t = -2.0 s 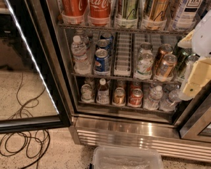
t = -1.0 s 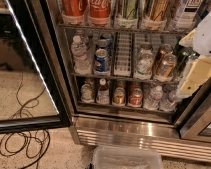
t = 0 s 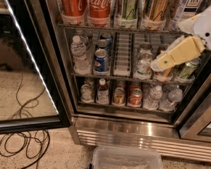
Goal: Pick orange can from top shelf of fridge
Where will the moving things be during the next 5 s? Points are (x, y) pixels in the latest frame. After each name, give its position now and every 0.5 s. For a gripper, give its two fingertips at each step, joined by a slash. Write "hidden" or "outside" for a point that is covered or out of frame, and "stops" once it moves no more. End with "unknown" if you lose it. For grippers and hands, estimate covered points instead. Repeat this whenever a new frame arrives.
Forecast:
gripper: (155, 68)/(153, 64) (149, 64)/(148, 60) (144, 61)/(144, 57) (137, 58)/(138, 54) (129, 55)/(130, 52) (126, 53)/(127, 50) (124, 40)/(125, 37) (123, 37)/(125, 34) (123, 29)/(125, 26) (131, 20)/(155, 8) (132, 21)/(164, 6)

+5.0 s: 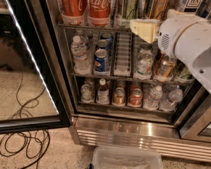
tall orange can: (156, 9) (156, 9) (156, 9) (157, 9) (157, 9) (157, 9) (157, 9) (158, 9) (159, 9) (160, 8) (161, 7)
gripper: (132, 21)/(164, 6) (132, 15)/(165, 2) (135, 9)/(167, 0) (137, 8)/(170, 0) (138, 7)/(170, 0) (139, 6)/(170, 0) (140, 7)/(170, 1) (143, 5)/(172, 0) (147, 4)/(173, 0) (150, 1)/(174, 0) (151, 0)/(175, 0)

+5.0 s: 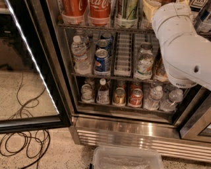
tall orange can: (161, 7) (158, 6) (155, 6) (155, 6) (156, 5) (156, 4) (157, 3) (157, 3) (157, 2) (158, 4) (159, 11)
gripper: (151, 0)/(175, 0) (146, 0)/(170, 0) (144, 0)/(166, 0) (144, 0)/(165, 0) (144, 0)/(166, 0) outside outside outside outside outside (151, 0)/(165, 0)

